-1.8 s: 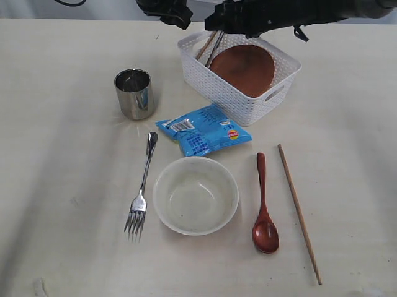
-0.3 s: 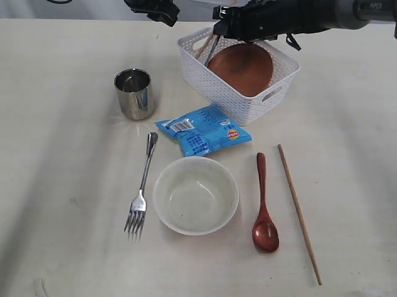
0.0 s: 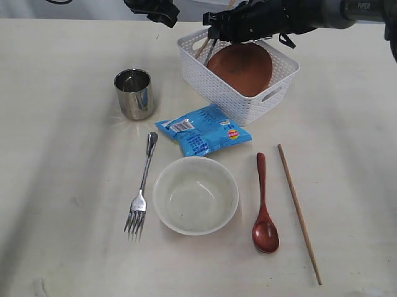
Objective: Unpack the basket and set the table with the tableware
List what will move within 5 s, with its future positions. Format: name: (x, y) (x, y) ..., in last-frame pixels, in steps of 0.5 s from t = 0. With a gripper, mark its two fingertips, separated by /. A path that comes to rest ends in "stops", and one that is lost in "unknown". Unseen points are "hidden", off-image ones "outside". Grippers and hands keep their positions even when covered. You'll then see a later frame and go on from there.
steel table knife: (213, 45) (212, 46) (212, 48) (219, 46) (227, 45) (238, 46) (249, 47) (238, 45) (232, 40) (225, 32) (228, 32)
wooden chopstick: (211, 33) (210, 33) (207, 33) (206, 33) (213, 35) (229, 38) (245, 42) (252, 43) stops
round brown plate: (239, 71) (239, 72) (244, 72) (251, 73) (255, 74) stops
white plastic basket: (238, 75) (238, 75) (238, 75) (243, 73) (246, 72) stops
robot's left gripper: outside/(125, 5) outside/(125, 6) outside/(125, 6) outside/(126, 5) outside/(126, 5) outside/(126, 5) outside outside outside outside outside
robot's right gripper: (206, 39)/(218, 42) (210, 44)/(216, 45) (210, 42)/(214, 43) (219, 39)/(222, 39) (227, 31)/(230, 32) (250, 42)/(253, 42) (266, 31)/(269, 31) (234, 18)/(237, 18) (230, 13)/(233, 12) (230, 10)/(232, 10) (234, 5)/(237, 5)

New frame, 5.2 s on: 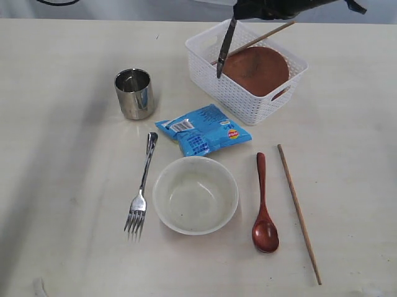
steel table knife: (230, 32) (223, 42) (220, 48) (203, 44) (178, 35) (151, 32) (119, 81) (87, 173) (79, 198) (93, 188) (92, 175)
robot's left gripper: outside outside outside outside outside outside outside (69, 98)/(70, 98) (61, 124)/(63, 123) (86, 123)/(87, 123) (83, 119)/(85, 118)
robot's right gripper: (236, 11)/(239, 11) (231, 26)/(233, 26) (221, 29)/(223, 29) (221, 28)/(223, 28) (215, 26)/(230, 26) outside (288, 6)/(306, 10) (281, 41)/(298, 45) (280, 44)/(296, 44) stops

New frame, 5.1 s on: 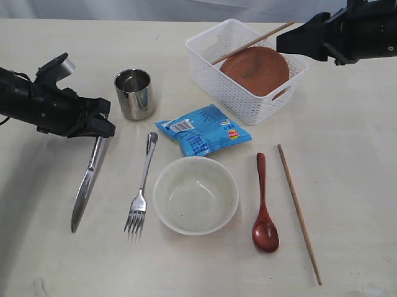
steel table knife: (90, 172) (101, 178) (101, 178) (101, 178) (101, 178) (101, 178) (102, 178) (105, 179) (109, 180) (113, 180) (113, 180)
robot's left gripper: (79, 118)/(81, 117) (78, 116)/(84, 112) (71, 117)/(72, 117) (59, 159)/(59, 159) (44, 172)/(44, 172) (45, 178)/(45, 178) (59, 190)/(59, 190) (57, 190)/(57, 190) (75, 192)/(75, 192) (44, 174)/(44, 174) (125, 107)/(125, 107)
robot's right gripper: (278, 44)/(294, 44) (278, 44)/(294, 44) (276, 45)/(292, 45) (274, 45)/(290, 46) (272, 47)/(287, 48) (269, 50)/(283, 50) (268, 50)/(282, 50) (268, 50)/(282, 50) (268, 50)/(282, 50) (284, 42)/(302, 43) outside/(317, 3)

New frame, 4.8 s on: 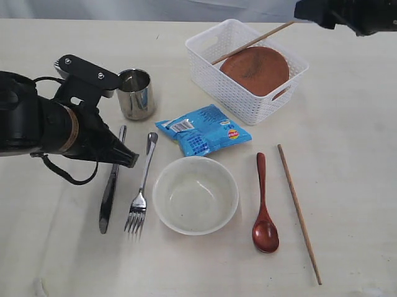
wooden chopstick: (252, 43) (252, 43) (252, 43) (248, 42) (244, 38) (246, 10) (269, 1) (358, 75) (376, 218) (321, 211) (318, 210)
robot's left gripper: (68, 125)/(68, 125) (109, 71)/(109, 71) (113, 67)/(113, 67) (113, 67)/(113, 67) (113, 67)/(113, 67) (113, 67)/(113, 67) (112, 69)/(112, 69) stops
robot's right gripper: (297, 12)/(328, 17) (272, 15)/(294, 28) (271, 15)/(292, 28) (255, 14)/(274, 26) (263, 14)/(265, 16) outside outside (367, 0)/(370, 1) (358, 143)/(361, 143) (307, 141)/(310, 141) (293, 141)/(296, 141)

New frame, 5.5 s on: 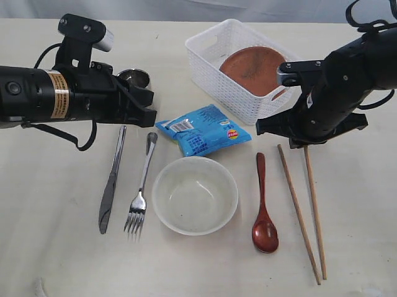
wooden chopstick: (315, 209) (315, 209) (313, 211) (316, 211) (319, 210) (318, 211) (303, 217) (290, 222) stops
wooden chopstick: (300, 215) (300, 215) (300, 215) (293, 215) (286, 215) (281, 215) stops
round brown plate: (254, 74) (254, 74) (254, 74) (254, 74) (254, 74) (254, 74) (254, 74) (254, 74) (254, 74) (254, 71) (250, 60)
white plastic basket: (246, 72) (246, 72) (246, 72) (246, 72) (246, 72) (246, 72) (246, 72) (246, 72) (246, 72) (246, 70) (244, 59)
robot's right gripper: (294, 143)/(297, 143) (294, 143)/(297, 143) (290, 150)/(301, 149) (286, 151)/(303, 150) (317, 152)/(325, 151) (307, 190)/(307, 190) (291, 196)/(291, 196) (289, 152)/(289, 152) (304, 32)/(306, 32) (275, 58)/(292, 59) (274, 68)/(290, 70)

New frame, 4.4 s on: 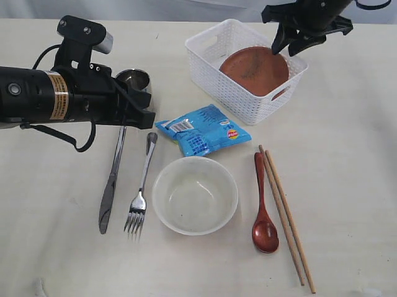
round brown plate: (254, 74) (251, 62) (247, 51) (243, 30) (261, 9) (287, 39) (276, 100) (266, 105) (256, 111) (249, 114) (249, 114)
white plastic basket: (246, 72) (244, 62) (243, 51) (240, 48) (238, 50) (238, 50) (237, 48) (235, 46) stops
blue chip bag: (204, 131) (204, 131) (204, 131) (204, 131) (204, 131) (204, 131) (204, 131) (204, 131) (199, 132) (191, 135) (190, 135)
robot's left gripper: (109, 76)/(109, 76) (109, 76)/(109, 76) (109, 76)/(109, 76) (109, 76)/(109, 76) (109, 76)/(109, 76) (109, 76)/(109, 76) (108, 80)/(108, 80) (108, 80)/(108, 80) (111, 79)/(111, 79) (104, 81)/(104, 81) (81, 87)/(81, 87)
robot's right gripper: (272, 50)/(289, 52) (274, 69)/(291, 71) (272, 52)/(275, 53) (268, 35)/(270, 36) outside (328, 15)/(331, 16) (312, 89)/(315, 90) (301, 100)/(304, 101) (288, 113)/(291, 114) (263, 69)/(278, 76) (165, 121)/(190, 106)

